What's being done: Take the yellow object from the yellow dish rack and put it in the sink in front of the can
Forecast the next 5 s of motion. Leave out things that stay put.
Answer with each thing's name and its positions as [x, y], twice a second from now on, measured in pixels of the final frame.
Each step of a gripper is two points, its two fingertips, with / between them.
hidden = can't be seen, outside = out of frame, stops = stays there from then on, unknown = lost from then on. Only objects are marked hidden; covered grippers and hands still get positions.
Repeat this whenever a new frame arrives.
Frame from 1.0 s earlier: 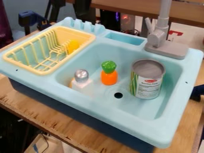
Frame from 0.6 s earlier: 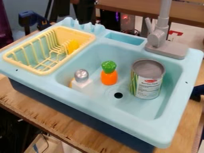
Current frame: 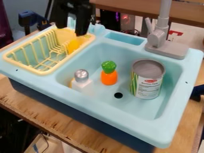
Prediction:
yellow plastic toy: [73, 47] [73, 47] [73, 47] [73, 47] [73, 47] [72, 44] [70, 36] [64, 10] [84, 43] [104, 75] [124, 108]
black robot gripper: [62, 27]/[81, 35] [56, 35]/[75, 43] [56, 39]/[75, 46] [59, 44]/[76, 48] [61, 44]/[75, 48] [64, 42]/[74, 43] [61, 31]/[70, 33] outside outside outside [118, 106]/[128, 113]

